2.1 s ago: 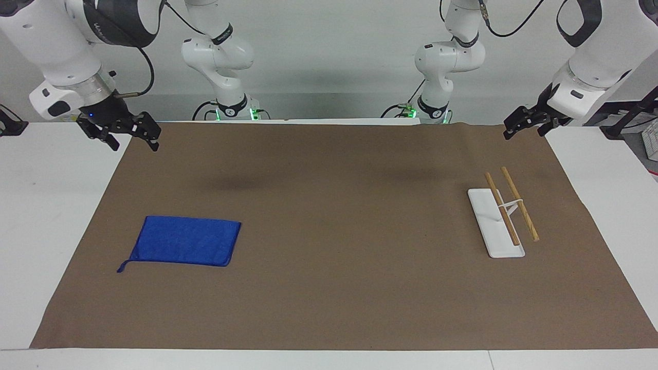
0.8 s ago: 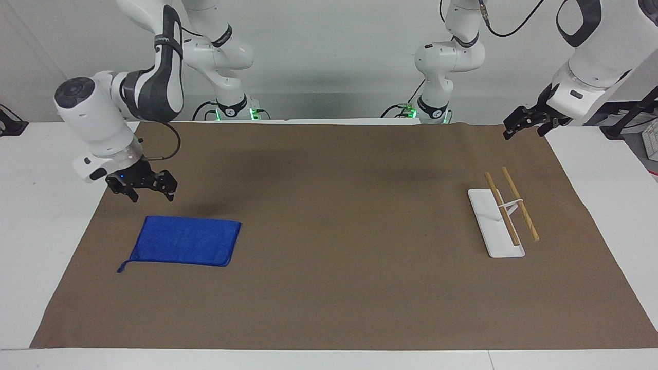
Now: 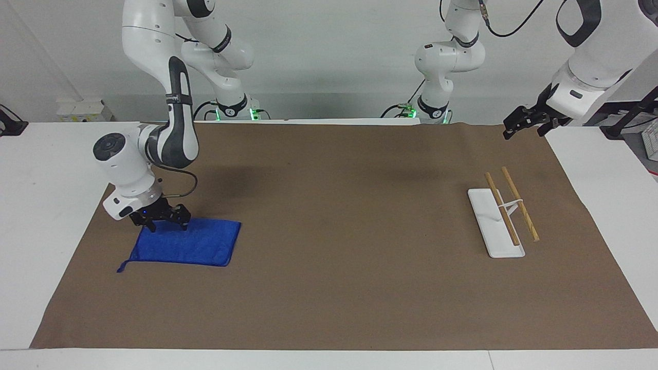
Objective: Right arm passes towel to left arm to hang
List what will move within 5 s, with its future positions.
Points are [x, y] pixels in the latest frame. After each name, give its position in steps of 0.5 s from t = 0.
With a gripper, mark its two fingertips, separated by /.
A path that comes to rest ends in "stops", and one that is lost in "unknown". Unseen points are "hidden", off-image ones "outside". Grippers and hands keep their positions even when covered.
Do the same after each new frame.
blue towel: [185, 240] [185, 240] [185, 240] [186, 240] [196, 236] [219, 224] [266, 207] [330, 185] [384, 169] [406, 163] [412, 160]
robot's left gripper: [508, 136]/[540, 133] [508, 136]/[540, 133] [508, 136]/[540, 133] [508, 136]/[540, 133] [508, 136]/[540, 133] [506, 140]/[533, 132] [495, 149]/[508, 134] [477, 160]/[473, 140] [454, 161]/[443, 141] [440, 166]/[428, 146] [437, 173]/[425, 156]
robot's right gripper: [155, 232]/[185, 230] [158, 236]/[188, 234] [162, 238]/[187, 236] [172, 239]/[176, 239] [176, 227]/[180, 227] [206, 212]/[209, 213] [255, 198]/[258, 199] [324, 173]/[327, 175] [381, 159]/[384, 161] [399, 155]/[401, 157] [413, 147]/[415, 149]

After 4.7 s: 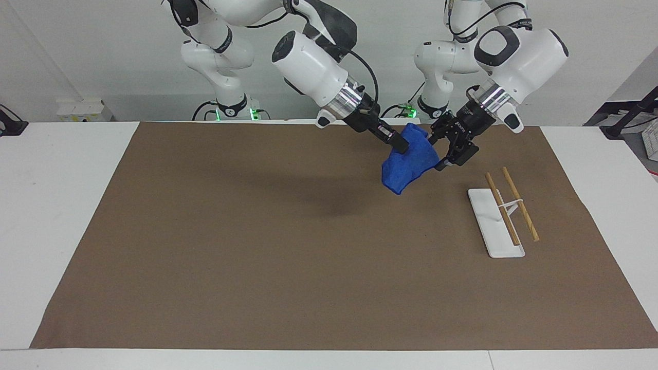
blue towel: [409, 160] [415, 159] [418, 158] [421, 166] [430, 184] [446, 185] [462, 184] [477, 188] [481, 192] [495, 195] [514, 199]
robot's left gripper: [438, 169]/[426, 150] [434, 173]/[425, 159] [429, 167]/[429, 167] [431, 168]/[430, 167] [440, 171]/[440, 170] [449, 173]/[449, 173] [473, 175]/[473, 175] [485, 179]/[485, 179] [494, 186]/[494, 185] [504, 190]/[503, 190] [536, 193]/[536, 193]
robot's right gripper: [405, 152]/[407, 153] [413, 148]/[415, 149] [413, 148]/[415, 149] [411, 147]/[417, 151] [401, 143]/[419, 151] [347, 173]/[376, 173] [249, 182]/[281, 184] [171, 165]/[205, 167] [141, 162]/[175, 164] [142, 159]/[177, 160] [144, 159]/[179, 159]

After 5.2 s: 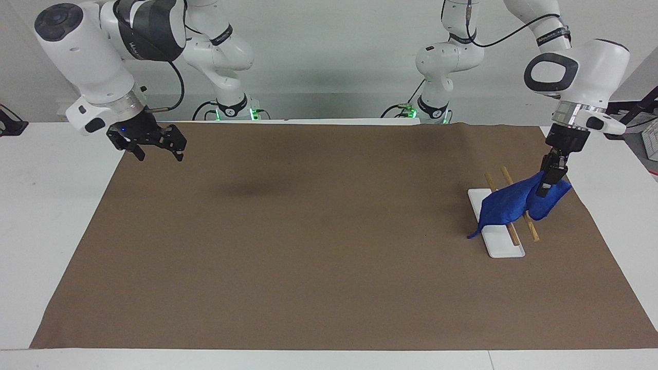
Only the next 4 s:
blue towel: [522, 201] [529, 203] [530, 204] [521, 207] [513, 210] [506, 214] stops
robot's left gripper: [542, 195]/[542, 195] [561, 195]/[561, 195] [563, 199]/[563, 199] [551, 200]/[551, 199] [553, 198]/[552, 196] [580, 194]/[570, 183] [582, 175]/[589, 159] [533, 147]/[558, 134] [512, 134]/[545, 131]

